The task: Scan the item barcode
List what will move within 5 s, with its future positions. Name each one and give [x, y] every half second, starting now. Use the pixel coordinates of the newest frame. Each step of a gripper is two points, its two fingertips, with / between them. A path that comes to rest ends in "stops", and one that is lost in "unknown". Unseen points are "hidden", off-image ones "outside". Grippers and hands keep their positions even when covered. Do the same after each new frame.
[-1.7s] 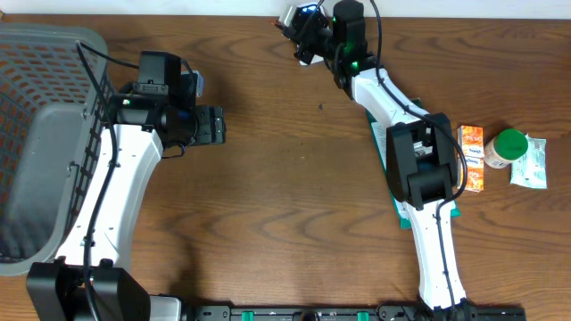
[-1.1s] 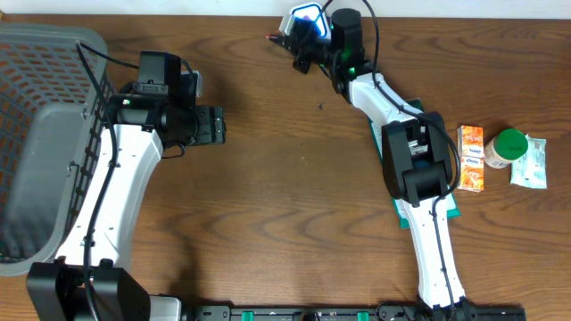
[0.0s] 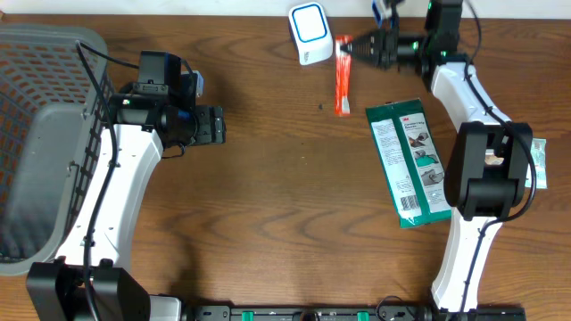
red stick sachet: [343, 76] [384, 118] [426, 160] [432, 157] stops
robot's right gripper: [343, 50]/[343, 50] [379, 126]/[379, 126] [419, 141]/[438, 140] [408, 147]/[450, 142] [408, 147]/[450, 142] [407, 147]/[449, 142] [421, 126]/[468, 120] [457, 122]/[520, 116] [487, 154]/[564, 150] [494, 209]/outside [448, 191]/[516, 186]

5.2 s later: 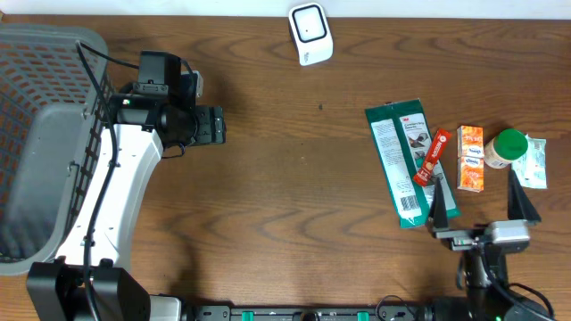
robot's left gripper: [186, 133]/[223, 129] [186, 133]/[223, 129] [186, 133]/[223, 129] [186, 133]/[223, 129] [186, 133]/[223, 129] [174, 122]/[215, 120] [100, 161]/[158, 160] [65, 271]/[129, 273] [78, 262]/[138, 265] [68, 203]/[136, 215] [128, 166]/[179, 174]
robot's right gripper: [440, 178]/[506, 170] [420, 175]/[475, 168] [409, 184]/[458, 180] stops

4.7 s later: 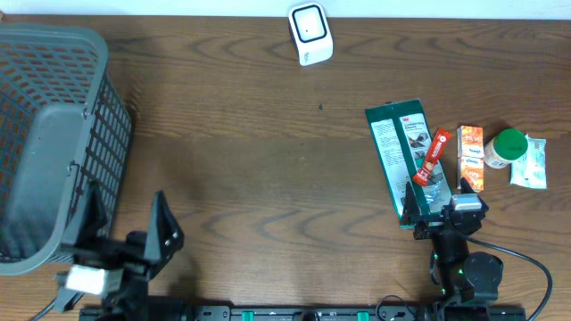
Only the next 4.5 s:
robot's left gripper: [98, 179]/[158, 189] [145, 166]/[191, 172] [166, 182]/[205, 184] stops

